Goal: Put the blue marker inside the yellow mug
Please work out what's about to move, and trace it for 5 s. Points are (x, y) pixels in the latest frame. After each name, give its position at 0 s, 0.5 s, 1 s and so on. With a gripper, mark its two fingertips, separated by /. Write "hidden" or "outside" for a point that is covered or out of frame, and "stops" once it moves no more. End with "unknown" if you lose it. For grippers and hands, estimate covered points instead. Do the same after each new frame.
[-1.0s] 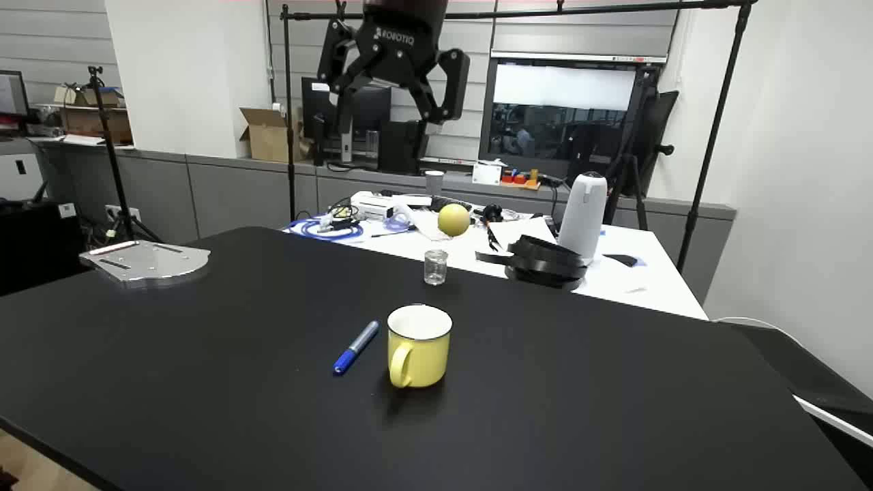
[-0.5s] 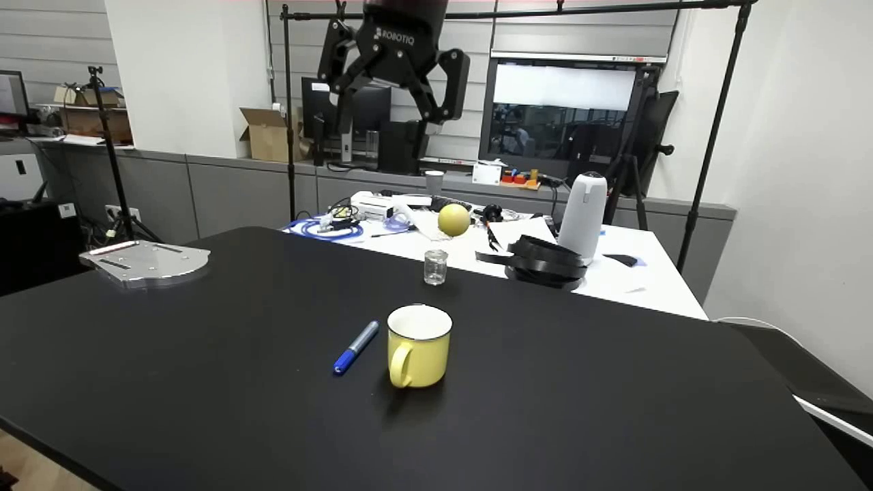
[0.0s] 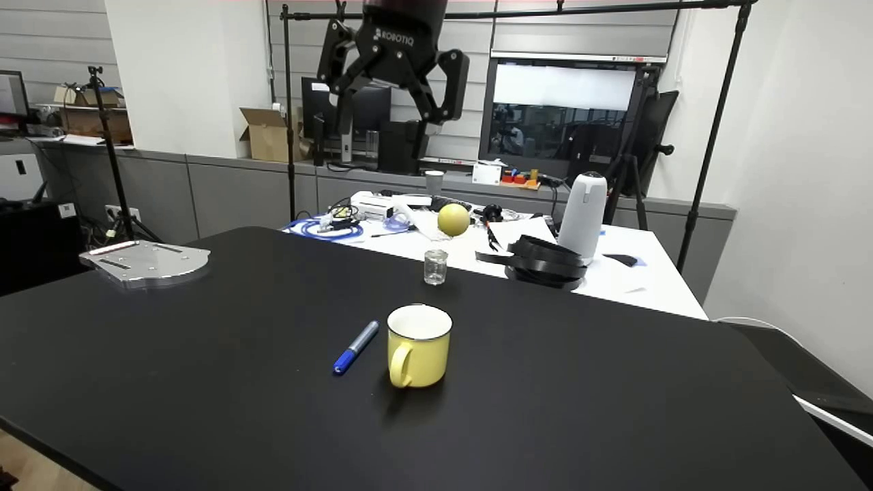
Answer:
blue marker: (356, 348) (356, 348) (356, 348) (356, 348) (356, 348) (356, 348) (356, 348) (351, 346) (350, 336) (375, 295) (423, 249)
gripper: (416, 157)/(346, 135) (395, 207)/(331, 194) (347, 257)/(285, 247) (362, 259)/(300, 254) (361, 307)/(308, 301) (359, 333)/(318, 319) (374, 343)/(336, 329) (365, 346)/(343, 338) (363, 335)/(355, 331) (381, 299)/(373, 296) (432, 240)/(423, 239)

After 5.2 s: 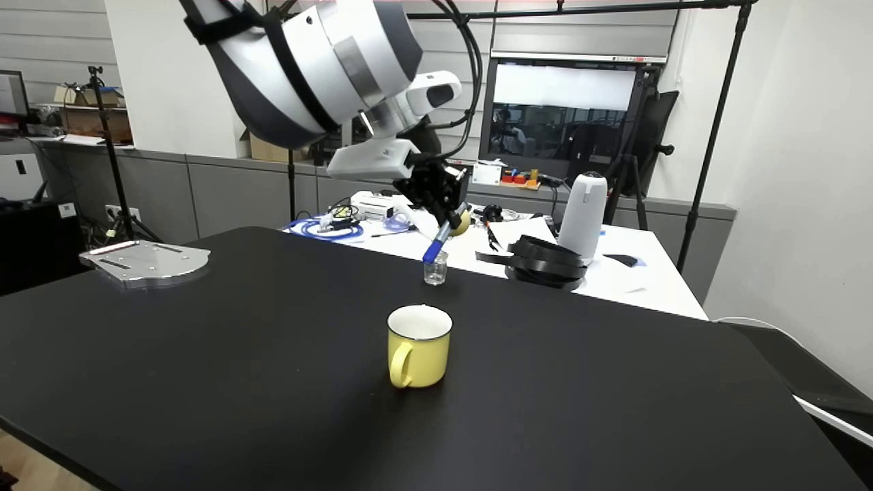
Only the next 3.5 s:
blue marker: (445, 232) (433, 261) (412, 292) (416, 293) (428, 284) (429, 293) (426, 312) (422, 332)
gripper: (455, 224)/(446, 223) (452, 245)/(442, 244) (417, 291)/(408, 290) (424, 288)/(415, 285) (447, 271)/(439, 268) (442, 283)/(434, 279) (446, 295)/(439, 291) (448, 308)/(428, 296)

